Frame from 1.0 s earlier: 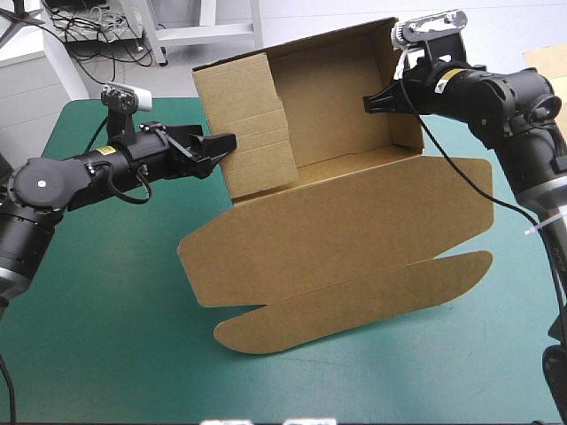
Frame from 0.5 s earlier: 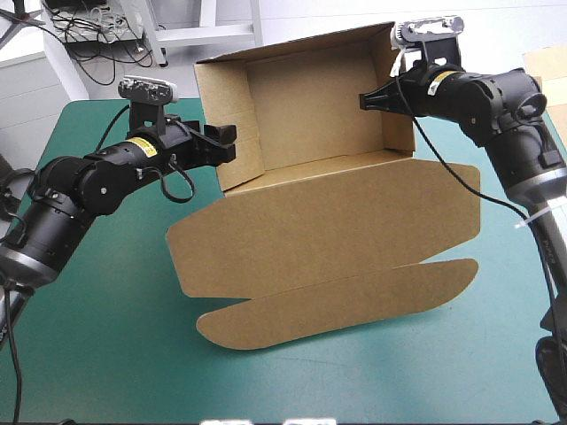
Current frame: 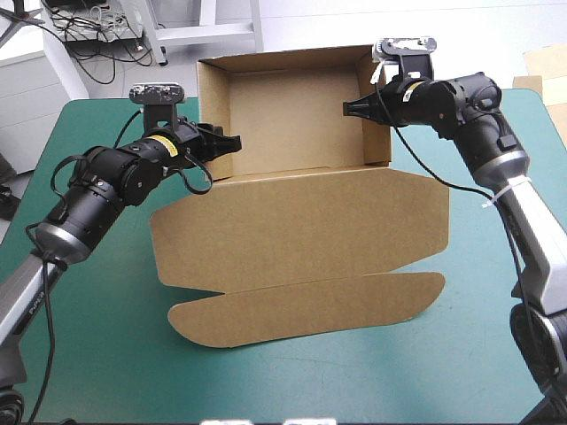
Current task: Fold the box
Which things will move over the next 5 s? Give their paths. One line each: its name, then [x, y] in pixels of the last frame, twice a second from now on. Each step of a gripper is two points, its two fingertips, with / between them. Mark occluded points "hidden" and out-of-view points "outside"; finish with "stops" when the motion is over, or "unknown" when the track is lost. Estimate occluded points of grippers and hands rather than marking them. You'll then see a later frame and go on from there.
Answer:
brown cardboard box: [297, 205] [305, 248] [299, 290] [301, 292] [313, 290] [313, 290] [313, 290] [315, 291] [319, 293] [331, 289] [362, 256]
left gripper: [214, 132]/[221, 134] [215, 168]/[223, 170] [218, 211]/[226, 213] [221, 219]/[233, 222] [208, 220]/[246, 232] [206, 203]/[232, 209] [177, 211]/[188, 214] [140, 244]/[150, 249] [128, 288]/[139, 292] [119, 319]/[130, 323] [118, 318]/[128, 323]
right gripper: [371, 106]/[378, 104] [370, 144]/[377, 143] [361, 196]/[369, 194] [355, 201]/[370, 199] [339, 204]/[385, 200] [353, 183]/[396, 177] [358, 177]/[399, 169] [357, 181]/[391, 174] [360, 183]/[378, 178] [369, 178]/[376, 175] [402, 149]/[409, 147]

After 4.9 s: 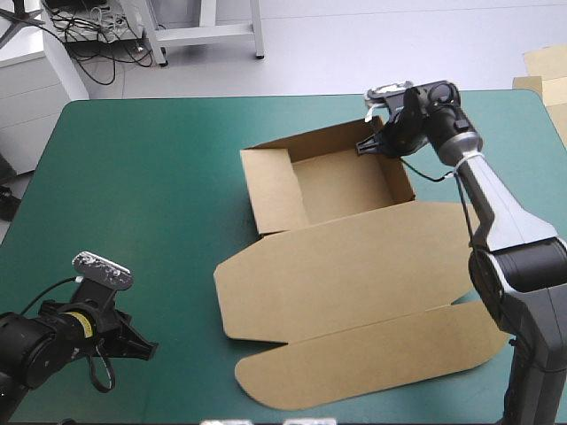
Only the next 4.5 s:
brown cardboard box: [356, 270] [420, 203] [487, 220] [505, 226] stops
left gripper: [119, 319]/[128, 323] [112, 316]/[122, 321] [109, 315]/[119, 320] [109, 315]/[119, 320] [108, 315]/[118, 320] [109, 311]/[119, 314] [100, 315]/[111, 318] [101, 331]/[111, 334] [104, 330]/[115, 333] [107, 329]/[118, 332]
right gripper: [389, 157]/[396, 154] [500, 123]/[504, 124] [565, 142]/[565, 145] [565, 156]/[565, 160] [544, 135]/[565, 139] [439, 136]/[448, 137] [390, 148]/[398, 146] [416, 207]/[424, 204] [442, 265]/[450, 262] [468, 323]/[476, 320]

